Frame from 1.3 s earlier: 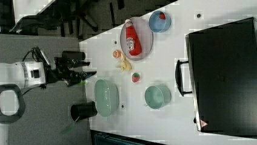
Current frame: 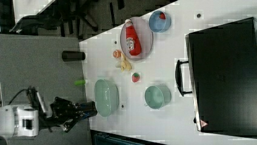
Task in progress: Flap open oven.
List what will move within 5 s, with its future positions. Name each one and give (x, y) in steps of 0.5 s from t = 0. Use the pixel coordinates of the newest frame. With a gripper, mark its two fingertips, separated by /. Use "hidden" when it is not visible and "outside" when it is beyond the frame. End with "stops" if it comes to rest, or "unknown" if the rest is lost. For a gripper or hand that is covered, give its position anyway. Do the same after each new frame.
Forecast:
oven door with black handle: (190, 78) (190, 78) (190, 78) (190, 78) (190, 78) (188, 78) (186, 77) (184, 77) stops
robot gripper: (96, 113)/(91, 105) (117, 101)/(114, 98) (152, 85)/(150, 84) (173, 79)/(170, 79) (185, 79)/(182, 80) (186, 78)/(183, 79) (182, 75)/(179, 76) (178, 77)/(176, 78) (175, 80)/(173, 80) (165, 76)/(163, 77) (154, 71)/(152, 72)

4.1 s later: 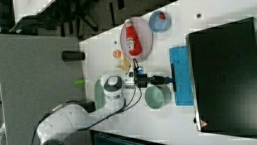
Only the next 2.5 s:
robot gripper: (175, 80)/(173, 81) (163, 75)/(161, 76) (152, 71)/(150, 71) (141, 66)/(139, 67) (124, 70)/(122, 69) (108, 75)/(106, 71)

